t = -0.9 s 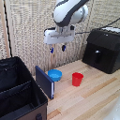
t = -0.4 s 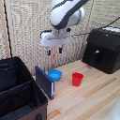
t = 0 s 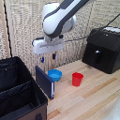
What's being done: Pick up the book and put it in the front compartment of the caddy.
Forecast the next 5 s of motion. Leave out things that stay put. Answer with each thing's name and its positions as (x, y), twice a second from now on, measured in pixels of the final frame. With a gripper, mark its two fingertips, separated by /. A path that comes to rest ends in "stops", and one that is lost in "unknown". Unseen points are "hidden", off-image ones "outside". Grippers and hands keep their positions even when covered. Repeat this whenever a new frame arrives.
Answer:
dark blue book: (45, 82) (45, 82) (45, 82) (45, 82) (43, 80) (41, 72) (43, 59) (43, 51) (43, 47) (42, 51) (37, 58)
gripper: (55, 58)/(44, 60) (51, 65)/(40, 68) (50, 72)/(40, 75) (50, 76)/(40, 79) (46, 77)/(42, 78) (41, 66)/(38, 67) (44, 52)/(40, 52) (46, 43)/(43, 43) (48, 39)/(45, 38) (48, 42)/(45, 41) (43, 50)/(39, 49)

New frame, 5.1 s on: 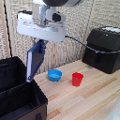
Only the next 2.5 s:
dark blue book: (36, 60) (28, 61) (19, 62) (17, 75) (15, 88) (13, 96)
gripper: (42, 50)/(38, 50) (34, 49)/(30, 48) (27, 51)/(23, 50) (23, 59)/(20, 58) (20, 73)/(16, 71) (19, 82)/(16, 81)

